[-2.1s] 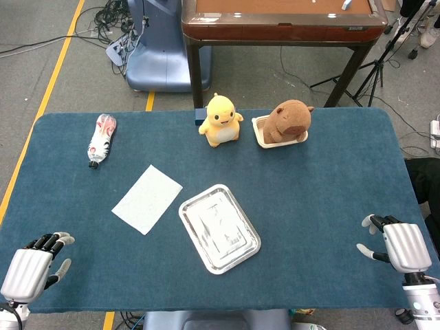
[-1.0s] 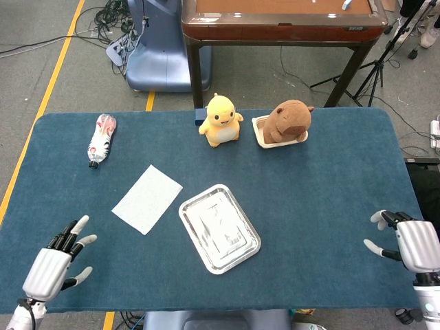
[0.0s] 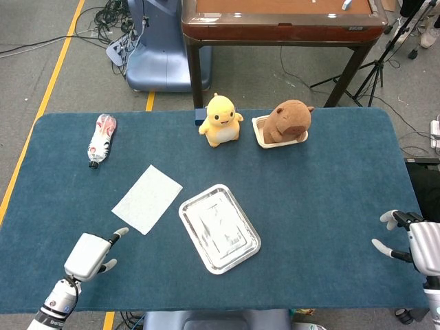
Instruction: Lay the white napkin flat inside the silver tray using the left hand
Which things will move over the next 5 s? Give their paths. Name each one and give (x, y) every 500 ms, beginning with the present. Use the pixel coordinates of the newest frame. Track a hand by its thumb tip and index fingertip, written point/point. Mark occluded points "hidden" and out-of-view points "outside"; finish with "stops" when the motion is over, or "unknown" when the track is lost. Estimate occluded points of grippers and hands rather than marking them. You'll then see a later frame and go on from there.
left robot hand: (115, 261)/(127, 230) (126, 253)/(139, 224) (133, 245)/(143, 217) (131, 243)/(140, 213) (136, 241)/(144, 212) (138, 239)/(145, 212) (142, 239)/(149, 215) (144, 238)/(150, 217) (145, 236)/(149, 217) stops

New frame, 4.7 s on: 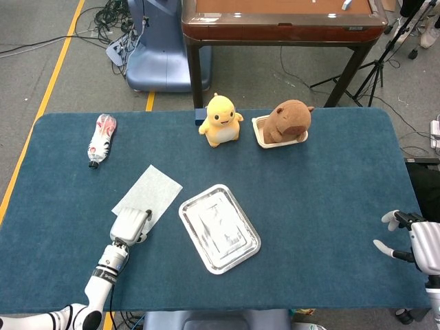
white napkin: (147, 199) (148, 199) (148, 198) (148, 197) (148, 196) (152, 199) (159, 203) (164, 209) (168, 216) (180, 223) (198, 238)
left robot hand: (146, 235)/(150, 218) (147, 232)/(150, 219) (148, 229)/(150, 221) (148, 226)/(150, 221) (147, 223)/(148, 219) (150, 223)/(151, 219) (155, 226)/(155, 222) (160, 232)/(161, 228) (165, 239)/(166, 235) (172, 247)/(173, 243) (182, 258)/(183, 254)
right robot hand: (374, 241)/(382, 220) (374, 241)/(382, 220) (374, 241)/(382, 220) (374, 241)/(383, 220) (375, 240)/(383, 219) (375, 240)/(384, 219) (376, 240)/(384, 219) (378, 239)/(386, 219) (382, 238)/(391, 217) stops

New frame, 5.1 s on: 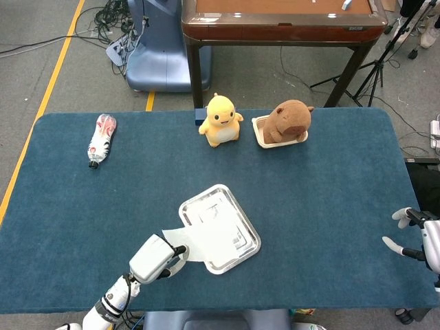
white napkin: (202, 242) (203, 243) (202, 239) (201, 234) (201, 231) (201, 226) (200, 221) (201, 218) (206, 216) stops
left robot hand: (184, 260)/(186, 256) (182, 257)/(183, 253) (180, 253)/(182, 249) (179, 250)/(181, 244) (177, 247)/(181, 236) (172, 240)/(177, 225) (166, 232)/(171, 216) (165, 224)/(169, 208) (170, 218)/(175, 203) (174, 219)/(179, 203) (175, 224)/(184, 210)

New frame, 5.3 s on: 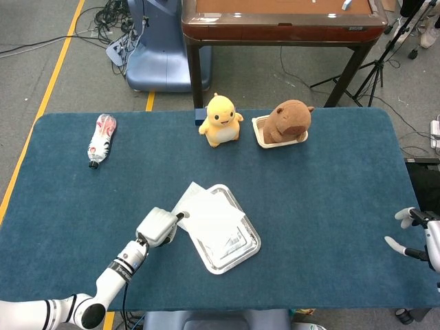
white napkin: (207, 215) (207, 215) (207, 215) (207, 215) (210, 218) (214, 221) (216, 222) (219, 222) stops
left robot hand: (175, 227)/(188, 216) (178, 230)/(192, 216) (181, 233)/(195, 220) (182, 236)/(196, 222) (186, 239)/(199, 226) (189, 241)/(203, 229) (192, 242)/(205, 230) (196, 242)/(209, 229) (197, 243)/(212, 230) (200, 250)/(216, 238) (204, 257)/(221, 245)
right robot hand: (386, 237)/(395, 217) (387, 237)/(397, 216) (387, 236)/(397, 216) (390, 235)/(401, 214) (392, 235)/(403, 214) (395, 234)/(407, 213) (397, 234)/(409, 213) (400, 233)/(413, 212) (402, 232)/(415, 212) (404, 232)/(417, 212) (407, 232)/(421, 212)

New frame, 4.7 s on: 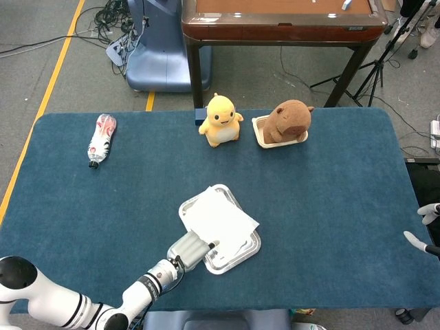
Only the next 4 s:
left robot hand: (201, 255)/(219, 243) (206, 258)/(222, 247) (208, 261)/(224, 250) (206, 261)/(221, 250) (201, 261)/(214, 251) (200, 262)/(216, 251) (198, 260)/(215, 247) (170, 249)/(190, 225) (121, 246)/(137, 209)
right robot hand: (405, 232)/(418, 212) (409, 232)/(423, 212) (410, 232)/(423, 212) (410, 232)/(423, 212) (408, 232)/(422, 212) (408, 232)/(422, 212) (407, 233)/(420, 213) (402, 234)/(415, 214) (397, 235)/(408, 214)

